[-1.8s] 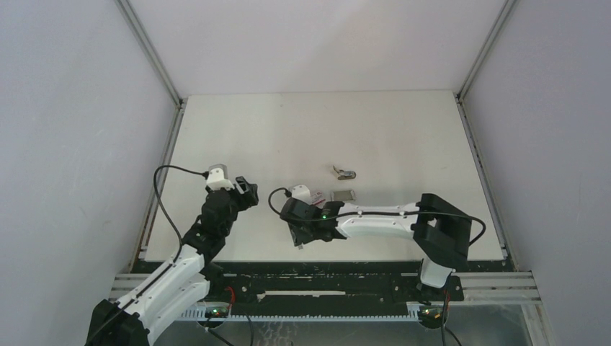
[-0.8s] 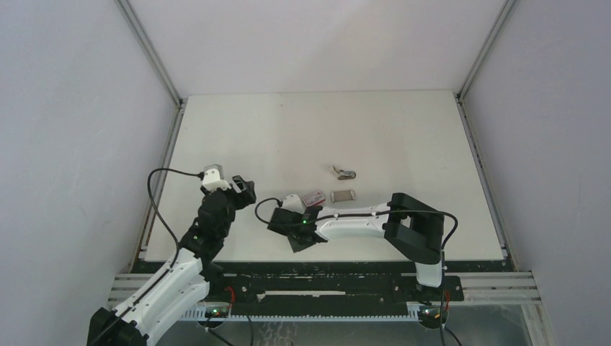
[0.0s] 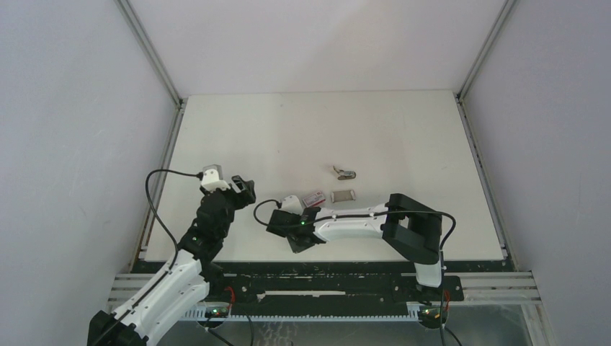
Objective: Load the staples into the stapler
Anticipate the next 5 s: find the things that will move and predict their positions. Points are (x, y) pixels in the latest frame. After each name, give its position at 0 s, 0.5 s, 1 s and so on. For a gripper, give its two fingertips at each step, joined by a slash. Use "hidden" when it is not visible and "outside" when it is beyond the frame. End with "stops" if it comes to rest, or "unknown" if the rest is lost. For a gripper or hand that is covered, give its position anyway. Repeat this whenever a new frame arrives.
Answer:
beige stapler: (344, 173) (344, 173) (344, 173) (344, 173) (344, 173) (349, 174) (347, 200) (344, 221) stops
robot's left gripper: (231, 186)/(251, 181) (251, 191)/(269, 189) (298, 167)/(315, 167) (325, 166)/(341, 166) (332, 169)/(338, 168) (338, 165)/(341, 166) (345, 186)/(348, 187) (340, 209)/(342, 212) stops
robot's right gripper: (300, 245)/(302, 244) (305, 207)/(308, 206) (356, 190)/(359, 190) (366, 186)/(368, 186) (366, 187)/(368, 187) (368, 186)/(370, 185) (356, 209)/(358, 208) (350, 219)/(352, 218) (343, 220)/(345, 219) (341, 221)/(344, 220) (345, 228)/(347, 227)

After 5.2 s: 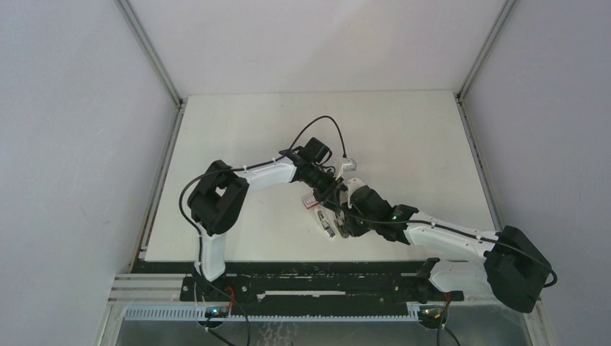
robot's left gripper: (339, 209)/(340, 212) (337, 206)/(340, 211) (338, 207)/(339, 210) (338, 207)/(340, 209) (338, 206)/(340, 209) (338, 206)/(340, 209) (338, 206)/(340, 208) (338, 204)/(341, 208) (336, 205)/(341, 211) (339, 211)/(344, 218) (343, 218)/(349, 226)

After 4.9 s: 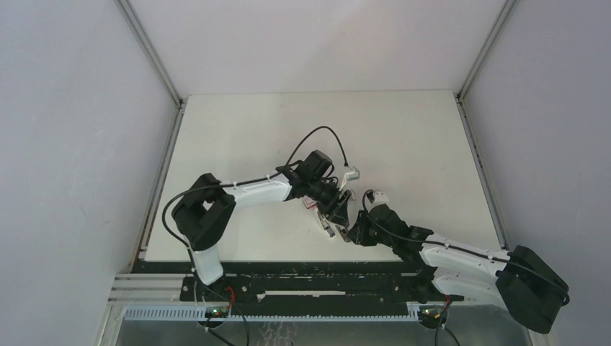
beige stapler: (343, 230) (344, 235) (345, 236) hidden hidden (329, 231) (327, 232) (324, 233) (323, 232) (324, 232) (319, 239)
robot's left gripper: (343, 217)/(348, 225) (341, 220)/(349, 228) (322, 198)/(333, 205) (307, 201)/(319, 205) (304, 204)/(315, 205) (309, 215)/(317, 213) (317, 224)/(324, 222) (322, 227)/(327, 225) (323, 230)/(327, 228) (323, 226)/(325, 227) (320, 233)/(321, 235)
robot's right gripper: (348, 234)/(353, 234) (352, 234)/(358, 234) (352, 228)/(366, 226) (341, 242)/(353, 235) (343, 241)/(348, 237) (335, 238)/(339, 234) (328, 239)/(331, 234) (324, 236)/(327, 231) (321, 239)/(327, 227) (321, 237)/(328, 219) (318, 249)/(319, 242)

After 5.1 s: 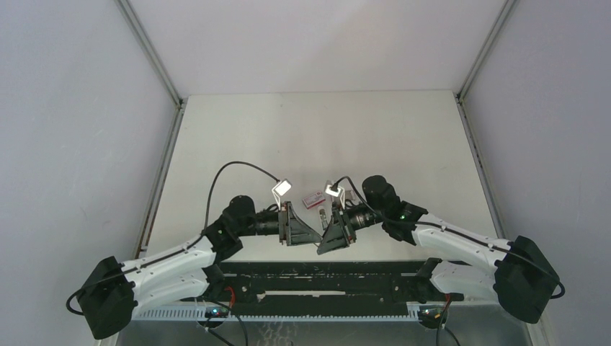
beige stapler: (318, 241) (318, 241) (317, 239) (298, 206) (285, 215) (284, 213) (284, 213) hidden hidden hidden hidden
robot's left gripper: (319, 234)/(321, 237) (318, 232)/(320, 235) (319, 233)/(320, 235) (293, 201)/(297, 200) (284, 212)/(290, 209) (259, 203)/(276, 199) (260, 201)/(276, 198) (292, 209)/(304, 208) (302, 215)/(309, 214) (311, 222)/(319, 221) (310, 222)/(317, 222)
robot's right gripper: (317, 249)/(318, 246) (317, 253)/(318, 242) (318, 251)/(318, 248) (322, 228)/(337, 215) (326, 236)/(348, 224) (320, 232)/(339, 222) (325, 228)/(328, 227) (320, 231)/(323, 228) (312, 234)/(315, 229) stops

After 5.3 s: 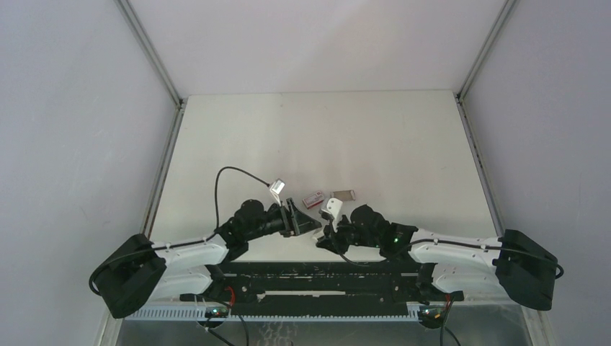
white stapler: (320, 234) (315, 230) (311, 226) (308, 223) (313, 226) stops
robot's left gripper: (313, 226)/(321, 225) (295, 234)/(309, 234) (292, 230)/(305, 230) (290, 222)/(304, 223) (293, 218)/(308, 219) (303, 215)/(317, 218) (310, 221)/(323, 223) (308, 222)/(320, 224) (318, 224)/(322, 225) (306, 225)/(316, 228) (291, 223)/(306, 223)

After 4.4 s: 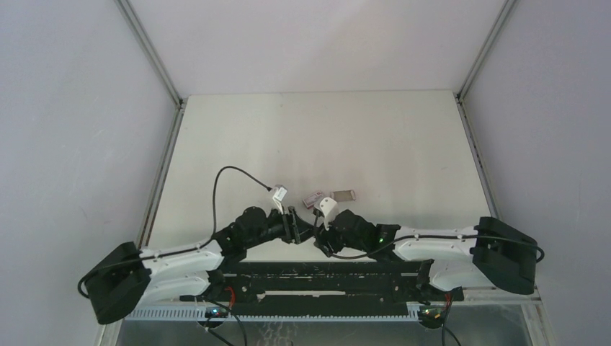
white stapler: (318, 231) (316, 229) (312, 227) (314, 227) (314, 228) (314, 229) (312, 233) (310, 236) (308, 235) (298, 230) (293, 229)
robot's left gripper: (309, 226)/(319, 229) (291, 223)/(306, 223) (290, 225)/(304, 223) (298, 228)/(307, 223) (303, 230)/(309, 226) (307, 231)/(310, 229) (308, 231)/(310, 230) (310, 238)/(311, 240) (306, 232)/(309, 233) (290, 229)/(295, 228) (277, 228)/(290, 224)
robot's right gripper: (315, 242)/(325, 231) (319, 244)/(329, 234) (318, 239)/(322, 234) (313, 236)/(316, 231) (312, 236)/(315, 231) (312, 238)/(315, 233) (314, 236)/(323, 220) (313, 249)/(314, 247) (315, 248)/(319, 235) (325, 233)/(337, 219) (330, 229)/(344, 217)

